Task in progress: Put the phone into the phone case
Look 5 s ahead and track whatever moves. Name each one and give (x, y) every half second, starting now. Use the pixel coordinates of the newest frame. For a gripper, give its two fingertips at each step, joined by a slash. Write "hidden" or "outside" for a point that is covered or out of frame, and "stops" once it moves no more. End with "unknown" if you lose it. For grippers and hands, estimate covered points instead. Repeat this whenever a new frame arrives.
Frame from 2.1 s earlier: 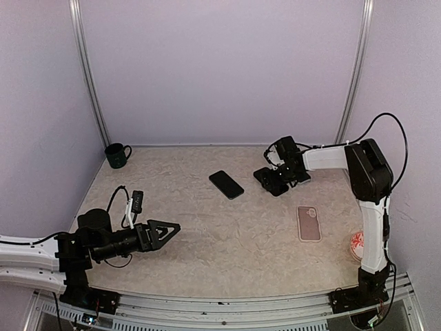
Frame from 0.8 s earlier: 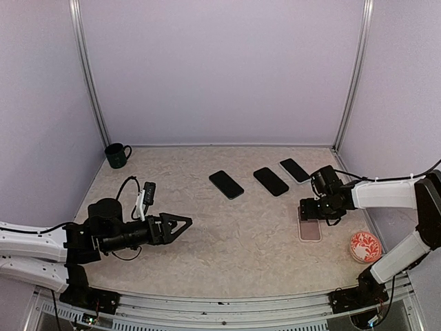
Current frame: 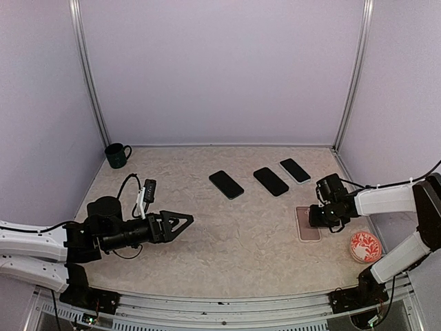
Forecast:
pink phone case: (308, 223) (304, 223) (254, 223) (217, 223) (203, 222) (204, 225) (205, 229) stops
robot's left gripper: (178, 220)/(192, 218) (179, 219)/(192, 218) (169, 211)/(184, 206) (151, 203)/(164, 193) (149, 207)/(162, 196) (149, 208)/(161, 197) (148, 208)/(161, 197) (148, 210)/(160, 199) (148, 210)/(160, 199) stops
robot's right gripper: (311, 219)/(319, 220) (313, 220)/(313, 220) (268, 203)/(268, 203) (213, 215)/(213, 215) (205, 213)/(205, 213) (205, 221)/(207, 217) (202, 222)/(214, 199) (222, 190)/(240, 175) (223, 192)/(241, 178) (222, 193)/(239, 180) (223, 192)/(236, 182)

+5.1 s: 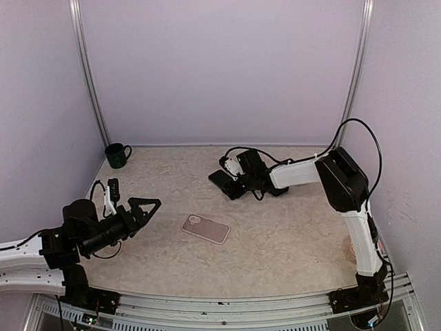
black smartphone: (225, 184) (228, 185) (229, 185) (229, 185) (228, 185) (228, 187) (231, 193) (232, 201) (227, 207) (218, 210) (214, 213)
robot's left gripper: (148, 214)/(159, 202) (149, 215)/(161, 203) (150, 215)/(162, 203) (145, 213)/(155, 201) (146, 215)/(157, 203) (146, 215)/(157, 203) (149, 221)/(163, 210) (159, 218)/(177, 206) (182, 208)/(200, 199) (190, 206)/(205, 198) (195, 204)/(206, 196)
robot's right gripper: (224, 191)/(237, 181) (232, 196)/(242, 188) (226, 195)/(242, 180) (221, 188)/(237, 174) (222, 192)/(236, 180) (223, 192)/(234, 182) (229, 199)/(240, 189) (232, 212)/(242, 200) (225, 217)/(235, 203) (216, 221)/(225, 204) (214, 228)/(223, 210)

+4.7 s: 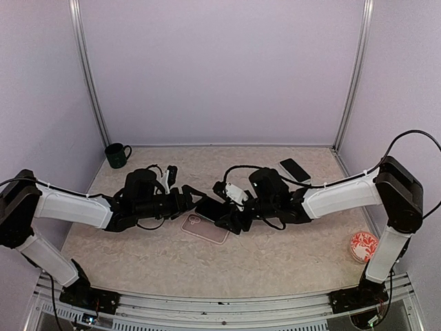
black smartphone: (216, 212) (213, 214) (212, 212) (212, 212) (211, 211) (207, 208) (209, 202) (214, 199) (217, 197) stops
robot's left gripper: (192, 205)/(206, 197) (197, 203)/(206, 196) (199, 205)/(204, 200) (202, 205)/(203, 204) (201, 209)/(203, 208) (192, 198)/(193, 198) (187, 185)/(187, 185) (196, 188)/(196, 188) (199, 189)/(199, 189) stops
robot's right gripper: (216, 223)/(224, 206) (213, 228)/(221, 209) (211, 225)/(220, 206) (211, 226)/(220, 206) (211, 222)/(226, 197) (238, 194)/(252, 182) (236, 199)/(239, 194) (232, 201)/(228, 201) (227, 204)/(222, 205) (226, 201)/(222, 201) (224, 201)/(223, 201)

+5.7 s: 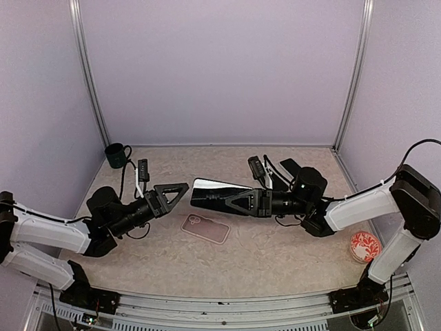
black smartphone: (221, 197) (225, 209) (227, 219) (224, 220) (222, 221) (220, 223) (218, 226) (216, 226) (214, 226) stops
robot's left gripper: (182, 190)/(187, 186) (166, 204)/(177, 196) (170, 216)/(185, 208) (180, 220)/(193, 212) (181, 220)/(195, 211) (183, 221)/(197, 212) (187, 224)/(201, 215) stops
robot's right gripper: (226, 202)/(226, 202) (228, 212)/(229, 213) (229, 223)/(229, 223) (225, 223)/(226, 224) (222, 223)/(222, 223) (221, 226)/(222, 227) (218, 227)/(219, 228) (217, 228)/(218, 228) (215, 228)/(216, 228) stops

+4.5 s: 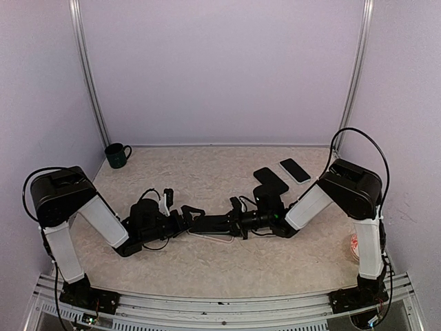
black smartphone: (212, 225) (211, 225) (209, 221) (208, 222) (205, 224) (205, 224) (207, 225) (208, 224) (208, 224) (205, 221) (202, 217)
pink phone case: (210, 229) (210, 229) (208, 228) (207, 229) (205, 229) (204, 229) (205, 229) (205, 228) (207, 226) (205, 222) (202, 218)
robot's left gripper: (190, 222)/(204, 213) (189, 223)/(203, 214) (186, 226)/(201, 217) (192, 228)/(204, 220) (193, 228)/(203, 222) (194, 228)/(201, 224) (198, 226)/(203, 224) (200, 225)/(203, 223) (201, 224)/(203, 223) (199, 218)/(201, 217) (195, 215)/(196, 215)
robot's right gripper: (213, 227)/(213, 228) (213, 227)/(214, 228) (212, 223)/(212, 224) (211, 224)/(211, 225) (207, 227)/(208, 228) (209, 227)/(209, 228) (207, 228)/(210, 232) (208, 227)/(212, 232) (217, 225)/(221, 231) (230, 218)/(234, 222) (238, 219)/(240, 220)

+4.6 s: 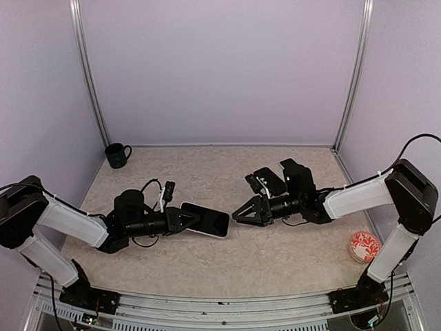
black smartphone: (204, 220) (201, 216) (202, 220) (204, 222) (206, 225) (206, 225) (201, 222) (196, 216) (195, 215) (194, 216) (194, 220)
pink phone case: (204, 221) (201, 217) (202, 220) (204, 222) (206, 225) (206, 225) (201, 222) (196, 216) (195, 215) (194, 216) (194, 220)
robot's left gripper: (197, 219)/(199, 218) (194, 214)/(195, 214) (194, 218)/(194, 219) (198, 223)/(197, 223) (198, 223)/(198, 224) (199, 221)/(199, 222) (193, 219)/(193, 220) (188, 214)/(188, 215) (187, 213)/(187, 214) (186, 213)/(186, 214) (186, 219)/(187, 219)
robot's right gripper: (234, 216)/(238, 220) (240, 222)/(241, 223) (241, 226)/(236, 223) (235, 229)/(231, 226) (234, 230)/(233, 229) (232, 227)/(229, 225) (232, 226)/(228, 223) (224, 235)/(221, 233) (221, 232)/(220, 231) (218, 231)/(218, 231) (224, 229)/(229, 219)

